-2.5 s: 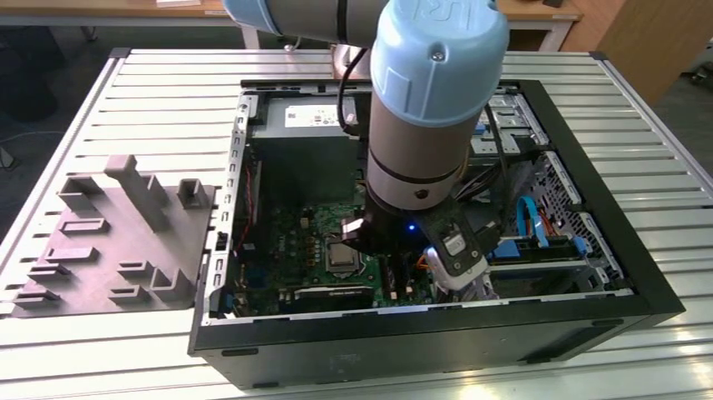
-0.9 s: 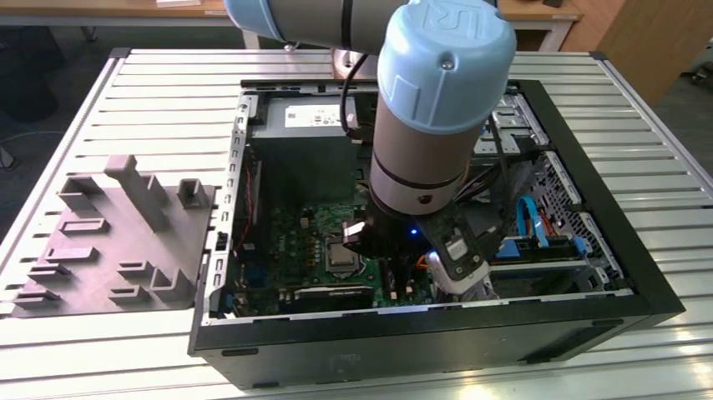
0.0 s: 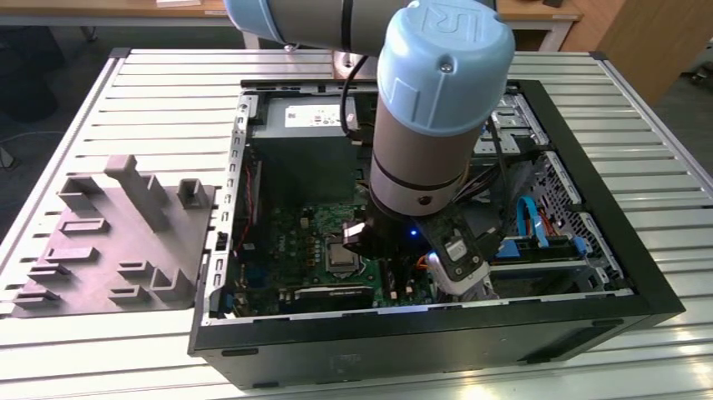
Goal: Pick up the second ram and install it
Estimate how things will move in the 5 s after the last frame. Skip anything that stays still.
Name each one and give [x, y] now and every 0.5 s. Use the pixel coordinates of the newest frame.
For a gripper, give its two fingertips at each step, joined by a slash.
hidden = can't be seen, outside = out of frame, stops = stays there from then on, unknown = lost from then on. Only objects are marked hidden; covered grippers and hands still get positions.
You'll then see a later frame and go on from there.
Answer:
gripper: [394, 269]/[393, 269] [394, 269]/[393, 269] [393, 269]/[393, 269] [394, 269]/[393, 269] [395, 265]/[394, 265] [395, 263]/[395, 263] [396, 261]/[395, 261] [395, 258]/[395, 258] [393, 246]/[393, 246] [392, 239]/[391, 239] [392, 237]/[392, 237]

